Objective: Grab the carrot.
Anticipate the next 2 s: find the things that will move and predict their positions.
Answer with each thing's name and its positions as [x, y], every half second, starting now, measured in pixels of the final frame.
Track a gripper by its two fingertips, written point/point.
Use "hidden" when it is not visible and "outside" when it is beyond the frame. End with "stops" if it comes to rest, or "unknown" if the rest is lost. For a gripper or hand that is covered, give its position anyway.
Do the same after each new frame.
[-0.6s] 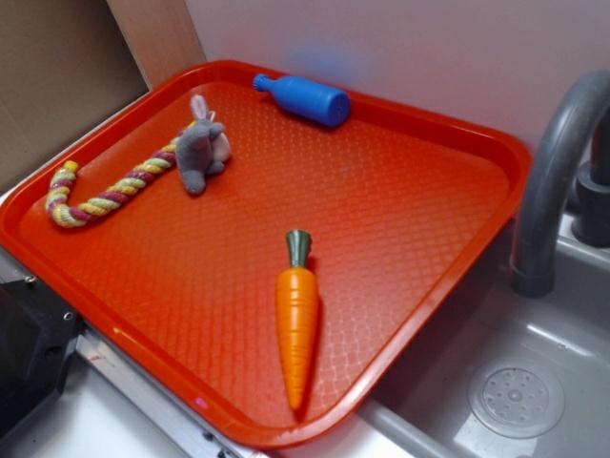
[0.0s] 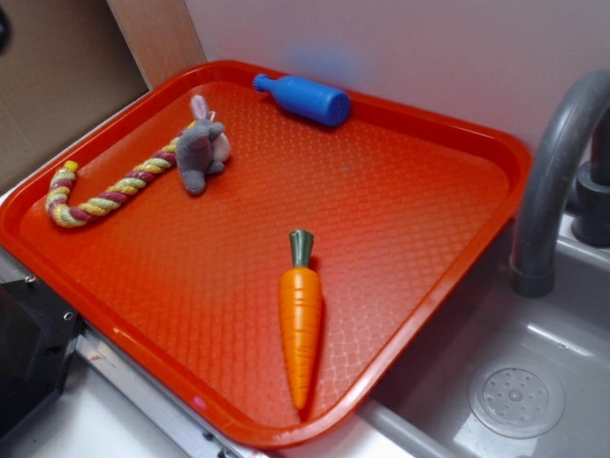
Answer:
orange toy carrot: [300, 314] [310, 313] [307, 313] [309, 310] [325, 304]
robot's right gripper: outside [58, 105]/[139, 105] [213, 193]/[298, 192] [291, 285]/[376, 295] [321, 332]/[396, 345]

